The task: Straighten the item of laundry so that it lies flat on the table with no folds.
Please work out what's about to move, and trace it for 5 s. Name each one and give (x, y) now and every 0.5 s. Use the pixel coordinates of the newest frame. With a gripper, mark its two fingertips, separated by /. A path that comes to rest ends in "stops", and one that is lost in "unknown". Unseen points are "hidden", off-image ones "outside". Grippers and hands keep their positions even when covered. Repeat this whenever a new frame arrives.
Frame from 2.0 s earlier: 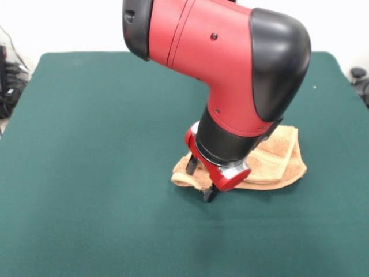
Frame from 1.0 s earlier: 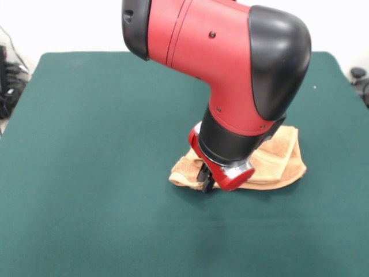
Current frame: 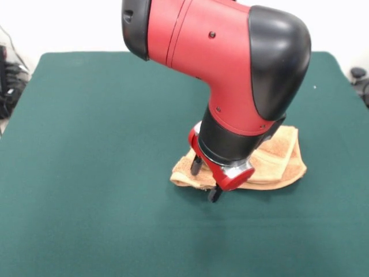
gripper: (207, 197)/(194, 178) (207, 191)/(193, 171) (210, 184)/(196, 162) (210, 183)/(195, 162) (208, 182)/(194, 161) (199, 184)/(186, 163) (193, 192)/(181, 172) (196, 201)/(185, 182) (203, 205)/(192, 186) stops

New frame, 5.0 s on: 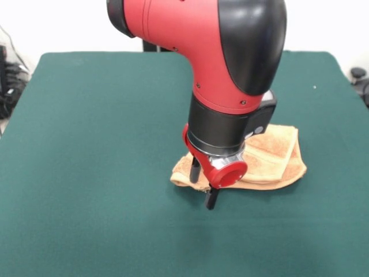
gripper: (204, 204)/(193, 185) (206, 204)/(195, 185) (210, 206)/(200, 187) (212, 206)/(201, 187) (211, 206)/(200, 187) (210, 207)/(200, 188) (209, 205)/(201, 190) (205, 197)/(205, 197) (204, 197)/(204, 197) (204, 196)/(204, 196) (204, 193)/(204, 193)

